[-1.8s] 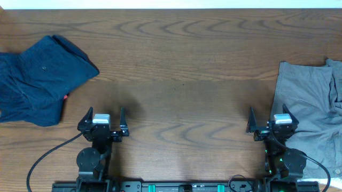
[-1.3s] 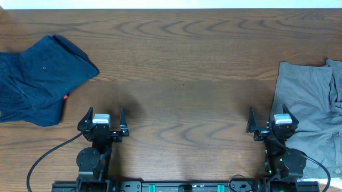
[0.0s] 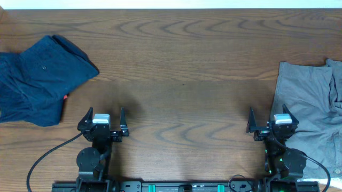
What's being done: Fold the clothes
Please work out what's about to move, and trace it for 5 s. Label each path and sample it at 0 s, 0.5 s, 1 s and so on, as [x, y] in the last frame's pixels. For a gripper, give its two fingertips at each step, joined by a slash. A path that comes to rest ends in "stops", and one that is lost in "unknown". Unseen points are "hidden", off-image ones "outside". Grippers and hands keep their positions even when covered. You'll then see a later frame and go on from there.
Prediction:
gray shorts: [318, 121] [318, 121] [318, 121] [318, 121] [318, 121] [312, 109] [304, 92] [304, 92] [299, 92] [280, 91] [273, 91]
robot's left gripper: [93, 108]/[122, 110] [97, 110]/[124, 110] [101, 113]/[128, 111] [105, 114]/[131, 111] [106, 114]/[131, 111] [106, 112]/[131, 109] [106, 112]/[131, 108] [106, 112]/[131, 107] [106, 112]/[131, 107] [106, 110]/[131, 105] [116, 96]/[140, 93]
robot's right gripper: [251, 108]/[282, 105] [251, 108]/[281, 107] [256, 102]/[284, 105] [261, 93]/[288, 98] [274, 103]/[291, 109] [273, 76]/[273, 76] [260, 42]/[276, 54] [256, 92]/[280, 102] [244, 111]/[262, 116] [212, 82]/[213, 83] [201, 88]/[223, 90]

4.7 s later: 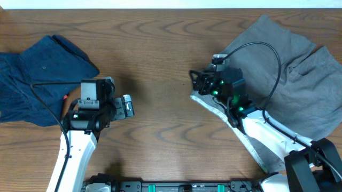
gray shorts: [273, 91] [273, 91] [273, 91] [273, 91] [230, 85] [190, 80] [183, 79] stops
robot's left gripper: [106, 107]/[131, 103] [129, 89]/[152, 87] [179, 88]/[199, 93] [198, 98]/[200, 99] [162, 70]/[162, 70] [120, 92]/[138, 80] [122, 132]/[141, 117] [123, 145]/[141, 126] [132, 139]/[137, 129] [139, 137]/[140, 137] [140, 143]/[140, 142]
robot's right gripper: [190, 72]/[204, 71] [232, 91]/[255, 100] [266, 101]/[290, 115] [265, 103]/[290, 117] [265, 103]/[290, 117] [264, 103]/[288, 117] [256, 108]/[279, 121] [256, 107]/[279, 120] [256, 108]/[279, 120] [255, 110]/[277, 124] [250, 103]/[270, 117]

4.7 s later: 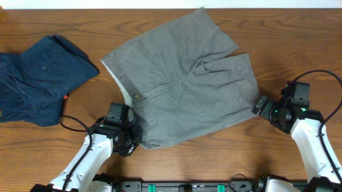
gray shorts: [182, 81] [182, 81] [182, 81] [183, 81] [183, 81] [189, 84] [200, 89] [201, 81] [200, 76] [196, 75] [194, 74]
robot's left gripper: [140, 142]/[140, 142] [140, 143]/[140, 142] [140, 143]/[140, 142] [140, 142]/[140, 141] [140, 141]/[141, 141] [143, 137]/[143, 137] [145, 134]/[146, 134] [130, 98]/[130, 97] [126, 86]/[127, 85] [111, 72]/[121, 59] [137, 87]/[144, 81]
robot's right gripper: [255, 106]/[277, 120] [248, 101]/[267, 114] [252, 104]/[261, 112] [257, 112]/[265, 120] [261, 114]/[261, 114] [284, 112]/[284, 112] [310, 104]/[310, 104] [290, 42]/[290, 42] [252, 29]/[252, 29] [232, 30]/[239, 30] [245, 57]/[251, 58]

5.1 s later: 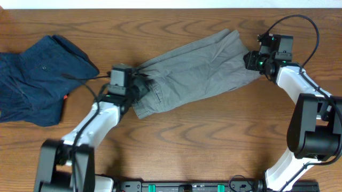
gray shorts: [194, 74] [196, 81] [199, 115] [199, 118] [197, 116] [198, 116] [199, 116] [200, 115] [201, 110] [190, 95] [187, 90]
robot's left gripper: [141, 90]/[148, 84] [145, 105]/[153, 100] [144, 145]/[152, 140] [138, 126]/[148, 122] [132, 114]/[142, 109] [127, 118]/[140, 110] [118, 139]/[138, 124] [126, 141]/[144, 124] [140, 127]/[141, 127] [140, 79]/[140, 79] [146, 73]/[146, 72]
robot's right gripper: [245, 57]/[251, 58] [249, 81]/[251, 81] [257, 115]/[257, 115] [256, 91]/[258, 92] [233, 71]/[235, 71] [232, 70]/[237, 71] [241, 84]/[253, 86] [242, 85]/[254, 87] [241, 86]/[251, 87] [217, 90]/[217, 89] [180, 104]/[180, 104]

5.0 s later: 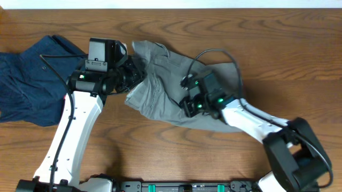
gray shorts: [186, 90] [187, 88] [189, 88] [189, 89] [189, 92] [189, 94] [192, 96] [192, 97] [191, 104] [207, 99] [210, 98]
robot's left gripper: [147, 72]/[147, 72] [153, 67]/[153, 67] [153, 67]/[154, 67] [162, 67]/[162, 66] [194, 75]/[195, 75] [204, 84]/[205, 84] [191, 73]/[200, 70] [166, 76]/[177, 73] [162, 106]/[172, 103] [172, 122]/[184, 117] [163, 70]/[186, 71]
robot's right gripper: [179, 105]/[179, 105] [170, 109]/[173, 108] [228, 95]/[233, 95] [233, 106]/[237, 107] [215, 109]/[219, 108] [208, 111]/[213, 110] [238, 100]/[245, 101] [216, 97]/[223, 97] [203, 132]/[210, 131] [230, 91]/[242, 93] [229, 88]/[246, 90]

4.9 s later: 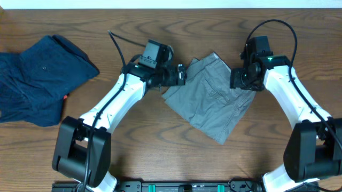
gray shorts: [210, 98] [210, 98] [226, 103] [226, 103] [226, 103] [221, 103] [172, 80] [87, 68] [53, 65] [54, 67] [55, 67]
robot's left gripper: [164, 74]/[187, 74] [175, 85]/[193, 86] [195, 103]/[208, 103] [186, 82]/[204, 84] [198, 86]/[217, 91] [212, 96]/[212, 96] [140, 53]/[140, 53] [31, 59]/[32, 58] [16, 68]/[18, 66] [7, 78]/[23, 58] [48, 54]/[69, 42]
robot's right gripper: [230, 84]/[246, 86] [229, 92]/[246, 94] [238, 93]/[258, 96] [238, 94]/[259, 97] [238, 94]/[258, 97] [238, 95]/[258, 98] [247, 96]/[267, 101] [247, 97]/[267, 102] [247, 97]/[268, 102] [246, 96]/[268, 102] [241, 87]/[266, 94]

